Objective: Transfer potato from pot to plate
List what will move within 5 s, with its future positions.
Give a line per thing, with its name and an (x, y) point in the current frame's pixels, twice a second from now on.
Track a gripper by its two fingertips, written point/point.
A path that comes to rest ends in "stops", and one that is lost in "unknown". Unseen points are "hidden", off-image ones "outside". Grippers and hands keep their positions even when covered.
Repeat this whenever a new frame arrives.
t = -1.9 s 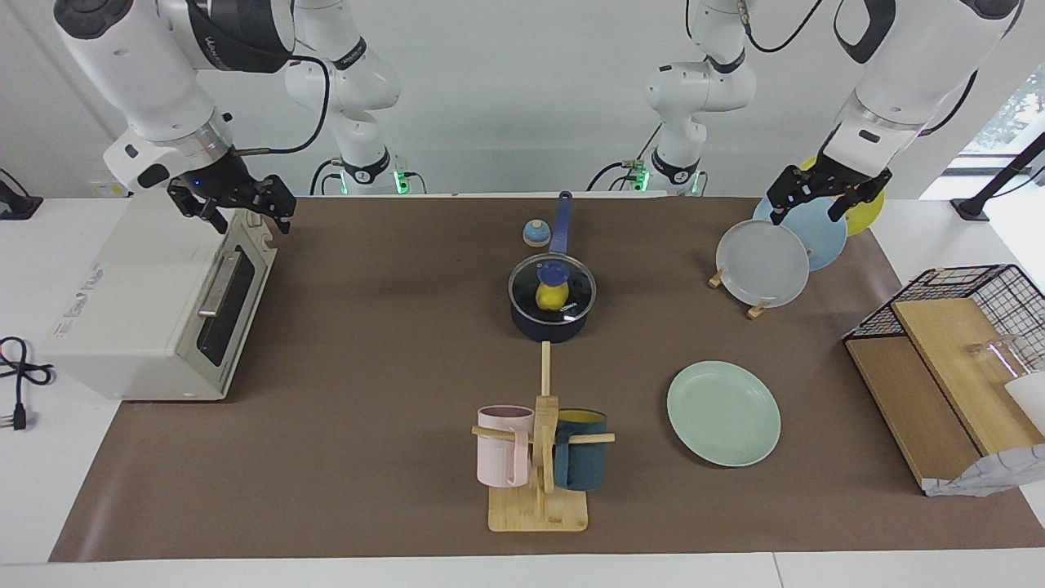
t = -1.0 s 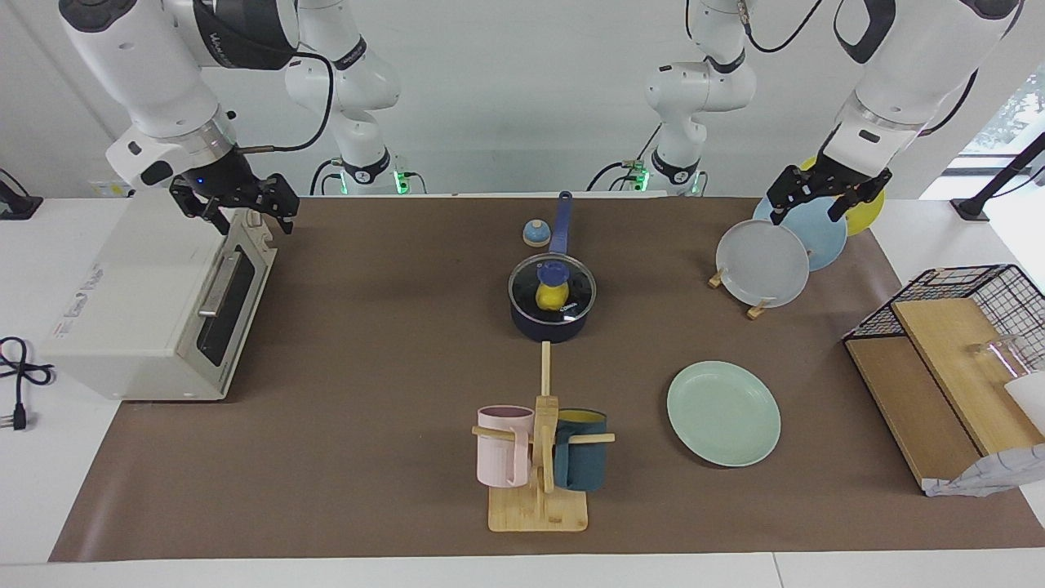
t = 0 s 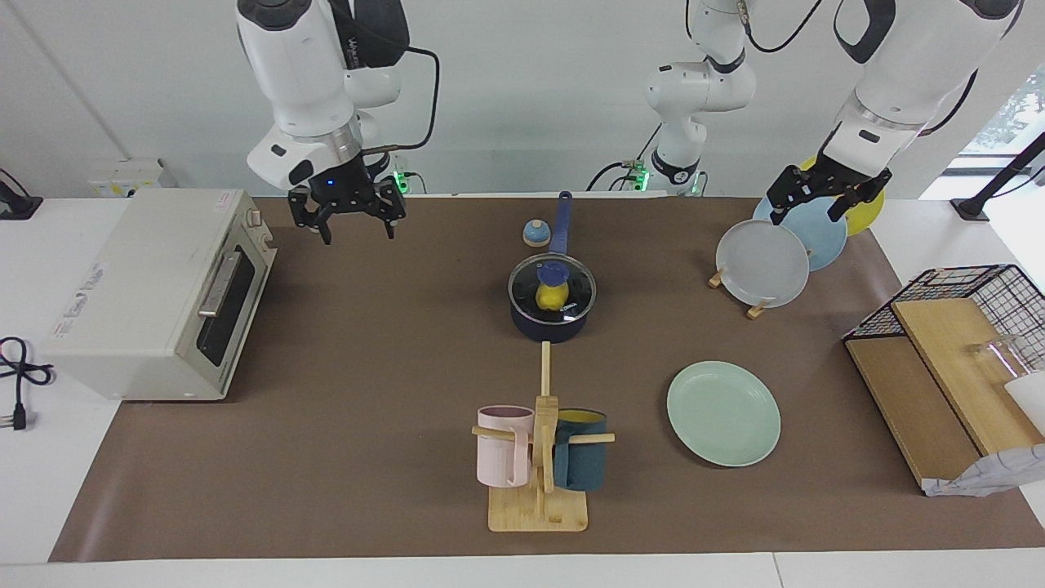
glass lid with blue knob: (552, 289) (552, 289) (552, 289) (552, 289) (552, 289) (552, 289) (552, 289) (542, 287) (457, 303) (366, 327) (314, 347)
robot's right gripper: (330, 240)/(388, 235) (433, 252)/(487, 248) (505, 266)/(557, 261) (533, 278)/(580, 271) (533, 279)/(577, 273) (534, 278)/(576, 271) (539, 281)/(568, 276) (532, 277)/(562, 272) (451, 285)/(486, 279) (340, 317)/(377, 307) (284, 343)/(321, 334)

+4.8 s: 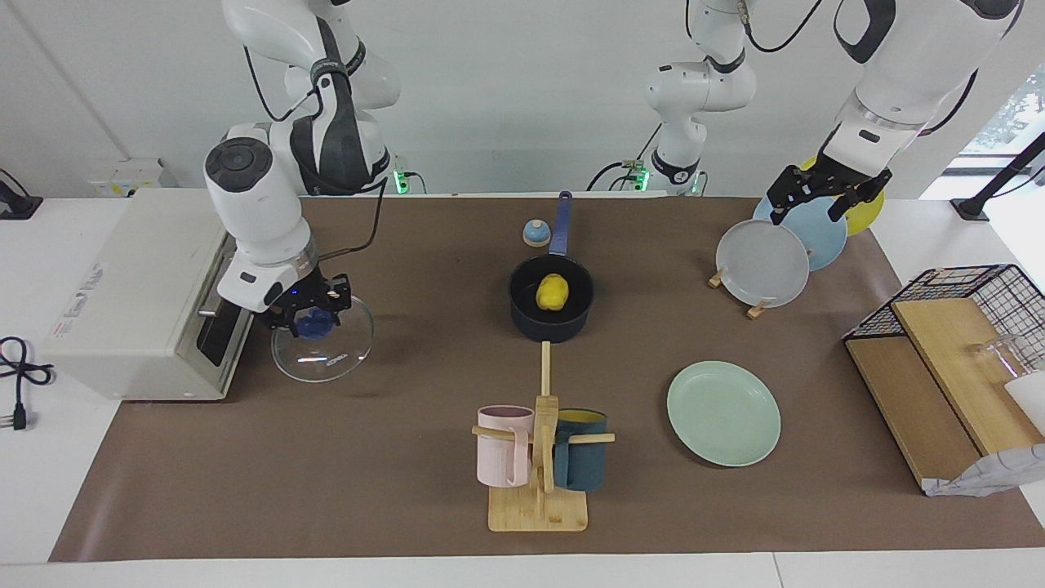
glass lid with blue knob: (322, 340) (303, 357) stops
robot's left gripper: (778, 220)/(832, 217) (775, 220)/(829, 217) (726, 220)/(781, 220) (598, 223)/(651, 228) (548, 252)/(594, 258) (541, 271)/(584, 277) (528, 283)/(570, 287) (526, 287)/(567, 291) (528, 288)/(559, 291) (531, 290)/(558, 292) (540, 273)/(570, 275)
robot's right gripper: (297, 333)/(334, 324) (277, 352)/(312, 344) (284, 355)/(317, 348) (261, 345)/(313, 334) (226, 281)/(285, 272) (213, 239)/(276, 234) (227, 232)/(286, 232) (227, 228)/(286, 229) (219, 232)/(277, 234) stops

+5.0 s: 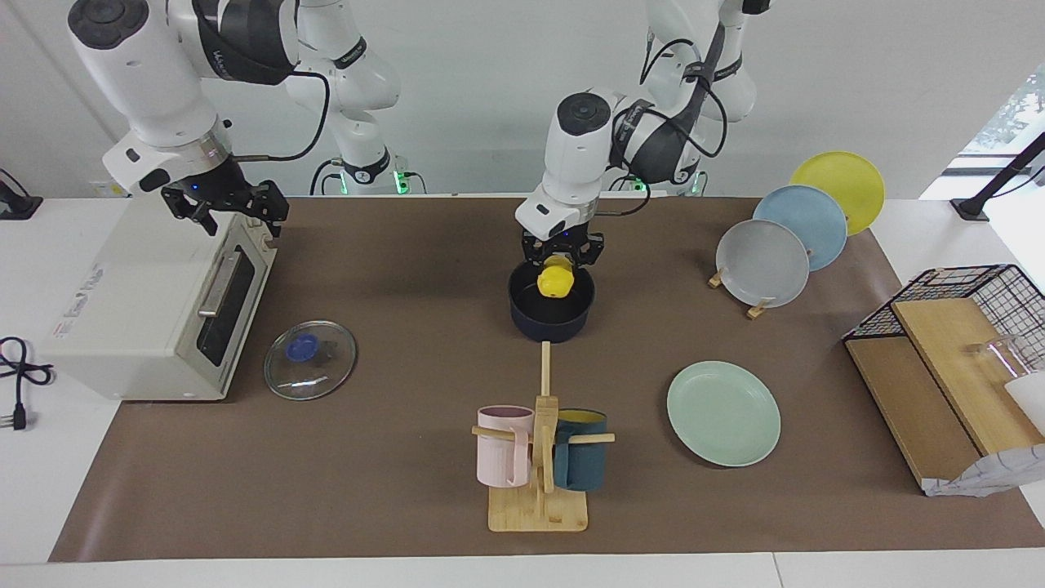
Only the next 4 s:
yellow potato: (555, 278) (683, 327) (699, 353) (710, 377) (721, 401) stops
robot's left gripper: (543, 273)/(572, 275) (665, 316)/(699, 317) (716, 391)/(746, 390) (710, 401)/(739, 399) (723, 400)/(771, 397) (783, 284)/(839, 280) (767, 221)/(820, 218) (770, 209)/(822, 205) (772, 210)/(824, 206)

